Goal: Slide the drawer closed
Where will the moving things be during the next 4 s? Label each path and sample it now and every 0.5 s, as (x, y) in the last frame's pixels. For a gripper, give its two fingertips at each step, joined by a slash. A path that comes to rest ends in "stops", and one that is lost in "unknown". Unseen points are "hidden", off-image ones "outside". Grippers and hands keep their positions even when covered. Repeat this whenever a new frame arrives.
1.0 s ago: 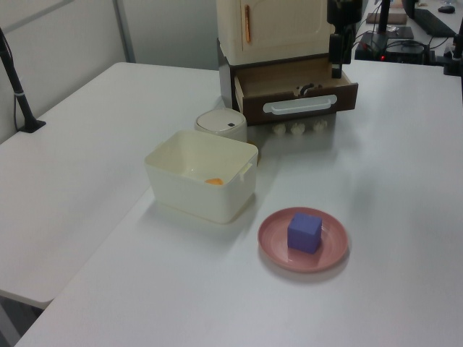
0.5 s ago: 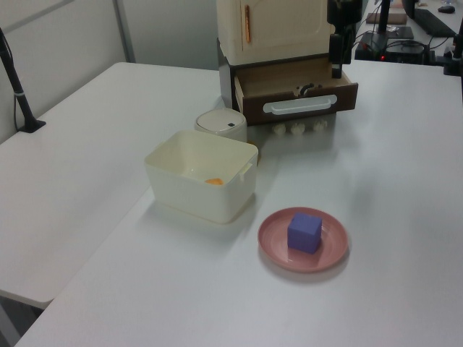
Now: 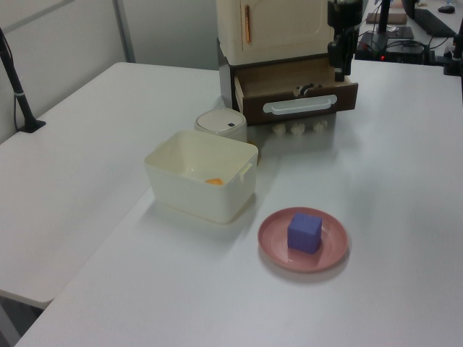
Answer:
brown wooden drawer with white handle: (294, 90) (294, 90) (295, 89) (292, 83) (286, 75) stops
gripper: (345, 74)/(339, 81) (324, 110)/(324, 110) (310, 113)/(310, 113) (305, 103)/(305, 103) (301, 87)/(300, 87) (299, 91)/(299, 91) (315, 79)/(314, 79) (336, 60)/(327, 69) unknown

